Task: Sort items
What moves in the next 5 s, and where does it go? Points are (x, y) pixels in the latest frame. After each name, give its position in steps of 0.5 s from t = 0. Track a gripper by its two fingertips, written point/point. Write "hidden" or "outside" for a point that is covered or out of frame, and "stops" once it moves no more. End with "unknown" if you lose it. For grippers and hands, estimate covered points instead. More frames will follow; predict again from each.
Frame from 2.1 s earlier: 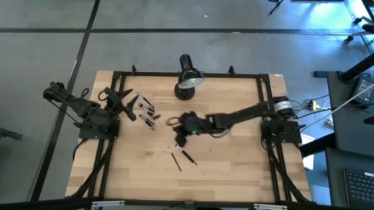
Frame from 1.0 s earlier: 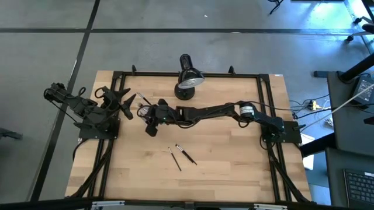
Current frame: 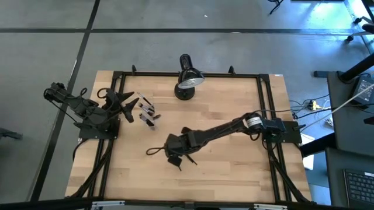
black makeup brush: (185, 153) (185, 153) (185, 152) (185, 150) (176, 140) (156, 117) (148, 115) (148, 121) stops
thin brown makeup brush: (188, 156) (188, 156) (189, 155) (191, 154) (190, 156) (185, 165) (181, 169) stops
thin brown makeup brush: (175, 159) (175, 159) (175, 159) (175, 159) (175, 159) (175, 160) (174, 160) (173, 160) hidden (165, 167) (148, 177)
robot's right gripper: (175, 147)/(177, 144) (178, 150)/(179, 147) (181, 151)/(182, 148) (181, 147)/(182, 146) (170, 143)/(171, 142) (143, 115)/(143, 115) (146, 110)/(146, 110) (156, 128)/(156, 126) (171, 153)/(172, 150) stops

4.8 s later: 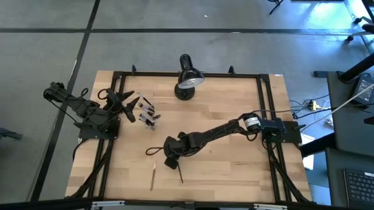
thin brown makeup brush: (179, 170) (179, 170) (179, 170) (179, 170) (180, 170) (180, 169) (180, 169) (180, 169) (179, 170) (173, 173) (169, 175)
thin brown makeup brush: (153, 177) (140, 178) (133, 177) (125, 175) (119, 174) (114, 174) (111, 174) stops
robot's left gripper: (135, 92)/(140, 97) (135, 92)/(140, 97) (135, 92)/(140, 98) (135, 92)/(140, 98) (135, 92)/(140, 98) (135, 92)/(140, 98) (134, 91)/(139, 96) (134, 91)/(139, 97) (134, 91)/(139, 97) (135, 91)/(140, 97) (140, 99)/(144, 105)
robot's right gripper: (170, 153)/(172, 150) (168, 147)/(169, 145) (175, 159)/(177, 157) (178, 164)/(180, 162) (174, 162)/(176, 160) (171, 165)/(172, 162) (174, 162)/(175, 159) (175, 163)/(177, 156) (175, 166)/(178, 159) (177, 165)/(178, 161) (176, 152)/(177, 148)

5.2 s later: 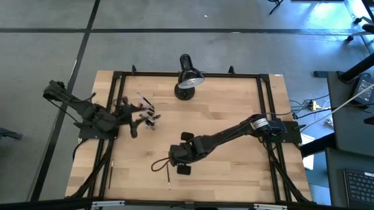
thin brown makeup brush: (168, 176) (168, 176) (168, 176) (168, 176) (168, 176) (168, 176) (167, 173) (165, 170) hidden hidden (136, 94)
robot's left gripper: (147, 109)/(150, 116) (164, 140)/(163, 147) (170, 162)/(166, 169) (175, 170)/(169, 175) (170, 175)/(167, 177) (170, 173)/(167, 175) (167, 174)/(166, 174) (173, 165)/(172, 165) (173, 140)/(173, 141) (144, 100)/(144, 101) (136, 93)/(137, 93)
robot's right gripper: (179, 155)/(179, 151) (191, 145)/(192, 142) (203, 144)/(203, 143) (214, 136)/(214, 136) (214, 137)/(214, 136) (214, 137)/(214, 137) (213, 138)/(214, 138) (211, 139)/(212, 138) (211, 137)/(211, 136) stops

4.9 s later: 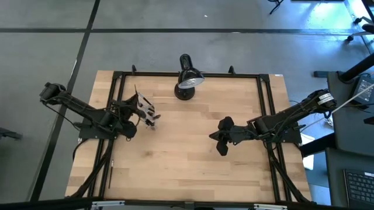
thin brown makeup brush: (137, 96) (137, 90) (141, 90) (145, 92) (147, 102) stops
robot's left gripper: (137, 95)/(137, 95) (134, 88)/(135, 88) (142, 88)/(143, 88) (144, 90)/(145, 90) (145, 91)/(147, 91) (158, 97)/(161, 102) (140, 153)/(139, 157) (123, 161)/(126, 163) (116, 166)/(122, 168) (111, 168)/(116, 171) (111, 167)/(116, 170)
robot's right gripper: (209, 137)/(209, 136) (209, 137)/(209, 136) (209, 137)/(209, 136) (209, 137)/(209, 136) (210, 138)/(210, 138) (209, 136)/(210, 136) (208, 132)/(208, 132) (203, 118)/(203, 118) (199, 120)/(200, 119) (196, 121)/(196, 121) (197, 122)/(197, 121)

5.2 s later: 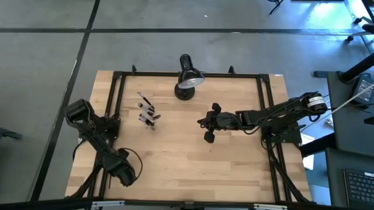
thin brown makeup brush: (111, 174) (111, 174) (111, 174) (111, 174) (111, 174) (111, 174) (112, 174) (118, 175) (123, 176) (127, 176) (128, 176)
robot's left gripper: (109, 168)/(114, 171) (110, 167)/(116, 170) (108, 169)/(113, 173) (111, 171)/(112, 172) (111, 171)/(111, 171) (108, 171)/(108, 171) (109, 171)/(109, 171) (110, 167)/(111, 167) (115, 160)/(119, 162) (126, 163)/(131, 165) (131, 166)/(135, 168)

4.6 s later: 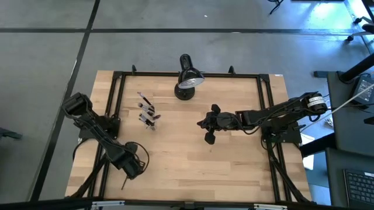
thin brown makeup brush: (127, 176) (128, 176) (128, 176) (130, 167) hidden (147, 105) (143, 98) (143, 97) hidden hidden (147, 100)
robot's left gripper: (126, 163)/(132, 165) (130, 166)/(134, 168) (130, 167)/(131, 168) (132, 163)/(133, 164) (145, 135)/(146, 136) (150, 104)/(151, 105) (140, 86)/(141, 86) (140, 87)/(141, 87) (140, 89)/(143, 89) (147, 91)/(152, 93) (168, 112)/(170, 115)
robot's right gripper: (197, 124)/(197, 123) (197, 124)/(198, 124) (197, 124)/(197, 124) (197, 124)/(197, 124) (198, 125)/(198, 125) (199, 126)/(199, 126) (199, 126)/(199, 126) (199, 126)/(199, 126) (199, 126)/(199, 126) (200, 123)/(200, 122) (196, 141)/(196, 141)

